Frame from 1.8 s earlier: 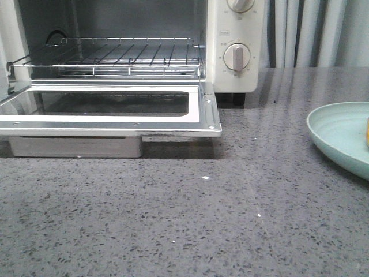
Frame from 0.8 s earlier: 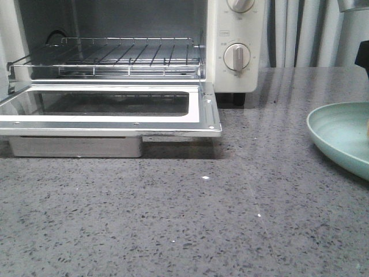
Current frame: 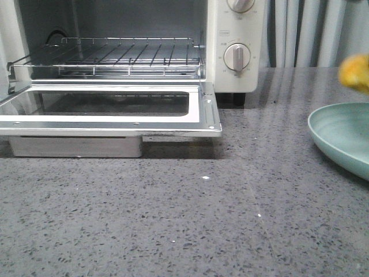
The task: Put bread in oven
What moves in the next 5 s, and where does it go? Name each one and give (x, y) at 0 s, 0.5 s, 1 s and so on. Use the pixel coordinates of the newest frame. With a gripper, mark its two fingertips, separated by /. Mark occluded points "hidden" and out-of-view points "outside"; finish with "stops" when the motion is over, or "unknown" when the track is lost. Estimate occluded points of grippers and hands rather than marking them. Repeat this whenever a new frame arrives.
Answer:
striped golden croissant: (357, 74) (316, 8) (187, 17) (169, 23) (151, 29) (138, 35) (130, 39) (129, 42) stops
black robot gripper: outside outside outside outside (133, 20)/(144, 12) (124, 27)/(136, 16) (112, 36)/(128, 19) (100, 45)/(125, 17) (102, 25)/(119, 7) outside outside

